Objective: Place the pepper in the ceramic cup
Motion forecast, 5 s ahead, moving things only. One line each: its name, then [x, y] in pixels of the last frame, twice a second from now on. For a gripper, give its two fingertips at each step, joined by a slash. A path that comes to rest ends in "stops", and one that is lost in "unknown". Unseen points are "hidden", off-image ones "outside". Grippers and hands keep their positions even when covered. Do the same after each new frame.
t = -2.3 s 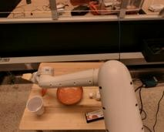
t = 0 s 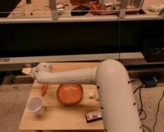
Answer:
robot's right gripper: [40, 78]/[23, 73] [40, 77]/[23, 73] [39, 77]/[23, 72] [41, 77]/[24, 73] [46, 77]/[29, 74] [49, 80]/[32, 77] [51, 82]/[34, 79] [53, 83]/[36, 80] [52, 83]/[36, 80] [52, 85]/[36, 83] [52, 87]/[36, 84]

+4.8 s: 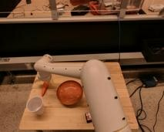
orange pepper: [45, 88] [45, 88] [45, 88] [45, 88] [44, 88] [44, 88] [44, 88] [44, 87] [45, 86] [46, 85] [46, 84]
robot's right gripper: [52, 87]/[36, 84] [50, 87]/[37, 85] [50, 87]/[37, 85] [49, 87]/[39, 85] [49, 86]/[40, 85] [46, 86]/[42, 85] [45, 85]/[44, 85] [46, 84]/[45, 84] [47, 83]/[46, 83] [47, 83]/[46, 82] [47, 82]/[46, 81]

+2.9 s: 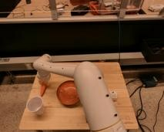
orange pepper: [44, 88] [44, 87] [45, 86] [45, 85] [46, 84] [47, 83] [47, 83] [48, 82] [49, 81] [49, 80] [50, 79]
robot's right gripper: [44, 85]/[43, 85] [46, 85]/[45, 84] [46, 84]/[46, 83] [47, 83]/[46, 83] [47, 82]/[46, 82] [47, 80]/[46, 80] [49, 79]/[47, 79] [50, 79]/[48, 78] [51, 78]/[48, 78] [52, 78]/[48, 77] [52, 77]/[50, 77]

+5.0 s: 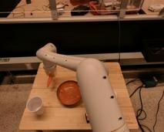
orange pepper: [50, 79] [50, 79] [51, 79] [51, 79] [52, 78] [52, 78] [52, 78] [53, 78] stops
robot's right gripper: [52, 77]/[50, 77] [53, 77]/[51, 76] [53, 76]/[52, 76] [54, 76]/[52, 75] [55, 76]/[53, 75] [55, 76]/[54, 76] [56, 76]/[54, 76] [56, 77]/[54, 77] [56, 78]/[55, 77] [56, 78]/[55, 78] [54, 74]/[53, 73]

